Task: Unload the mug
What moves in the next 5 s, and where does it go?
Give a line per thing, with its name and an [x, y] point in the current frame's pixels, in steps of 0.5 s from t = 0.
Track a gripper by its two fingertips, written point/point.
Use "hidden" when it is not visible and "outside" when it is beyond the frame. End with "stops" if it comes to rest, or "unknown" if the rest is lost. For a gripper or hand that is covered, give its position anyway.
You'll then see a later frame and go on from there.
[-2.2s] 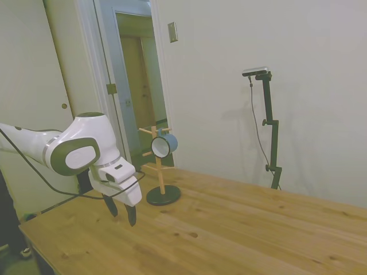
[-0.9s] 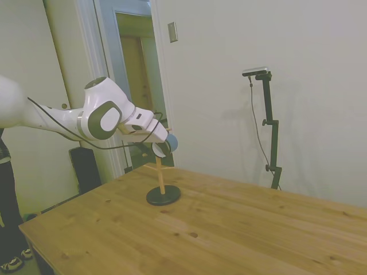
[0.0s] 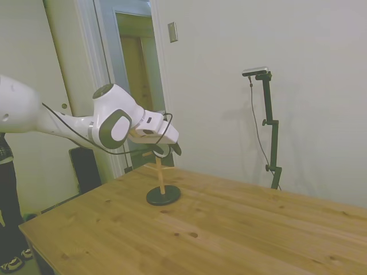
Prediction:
blue enamel mug: [165, 145] [165, 145] [165, 145] [165, 145] [168, 143] [171, 141] [170, 141] [169, 141] [169, 140] [173, 137] [190, 141]
gripper: [180, 153]/[164, 152] [181, 148]/[165, 148] [182, 147]/[165, 147] [180, 147]/[168, 147] [177, 147]/[171, 146] [178, 144]/[172, 144] [172, 142]/[172, 142] [172, 140]/[171, 140] [172, 134]/[172, 134] [176, 130]/[176, 130] [192, 129]/[191, 129]

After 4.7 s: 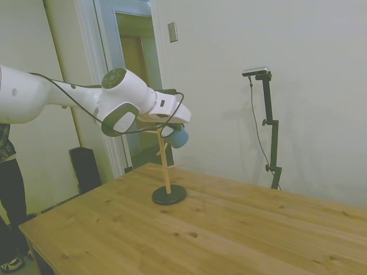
blue enamel mug: [175, 136] [199, 145] [192, 183] [188, 201] [190, 226] [195, 231] [198, 233] [201, 235] stops
gripper: [179, 128]/[179, 128] [204, 137]/[204, 137] [199, 179]/[198, 179] [195, 201]/[195, 200] [198, 223]/[198, 222] [204, 227]/[204, 227] [211, 231]/[210, 231] [210, 233]/[210, 233] [209, 234]/[208, 233] [204, 225]/[194, 215] [186, 183]/[169, 172]

